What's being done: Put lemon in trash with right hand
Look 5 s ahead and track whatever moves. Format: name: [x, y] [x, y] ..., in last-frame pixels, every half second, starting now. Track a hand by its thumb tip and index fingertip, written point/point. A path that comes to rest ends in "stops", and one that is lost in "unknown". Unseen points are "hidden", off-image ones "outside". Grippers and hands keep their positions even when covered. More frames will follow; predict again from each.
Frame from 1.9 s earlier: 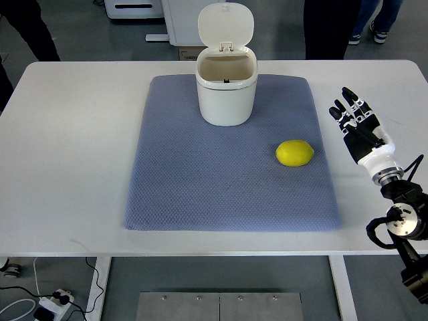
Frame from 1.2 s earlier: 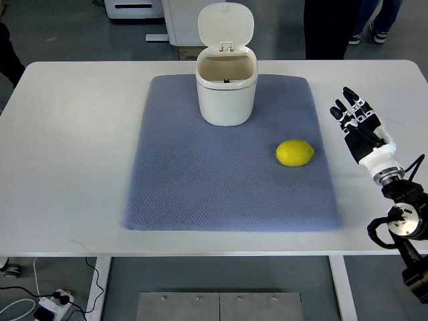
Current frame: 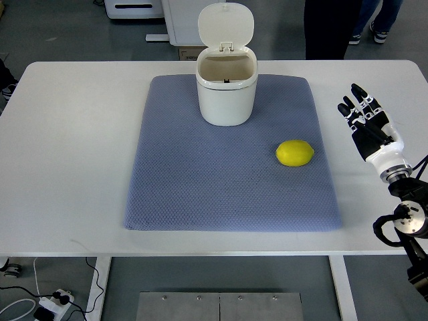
black and white robot hand: [356, 123]/[353, 84] [358, 115]/[355, 76] [362, 104]/[359, 64] [354, 109]/[349, 70] [347, 111]/[339, 72] [322, 127]/[321, 87] [297, 143]/[303, 103] [283, 157]/[292, 115] [294, 159]/[303, 118] [295, 165]/[302, 124] [293, 167]/[297, 130]

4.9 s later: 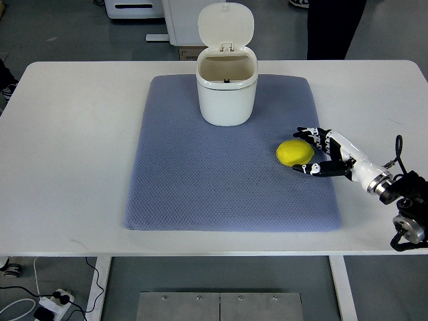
yellow lemon: [295, 153] [294, 154] [309, 121] [294, 91] [279, 60] [260, 37] [233, 45] [221, 55] [224, 61] [235, 52] hidden
black and white robot hand: [292, 167]/[298, 128] [294, 165]/[293, 138] [309, 133]/[309, 106] [294, 102]/[291, 75] [278, 72]/[273, 43] [260, 49]/[252, 20] [233, 56]/[226, 28] [221, 66]/[215, 38] [224, 72]/[217, 45] [236, 66]/[227, 36] [242, 69]/[234, 33]

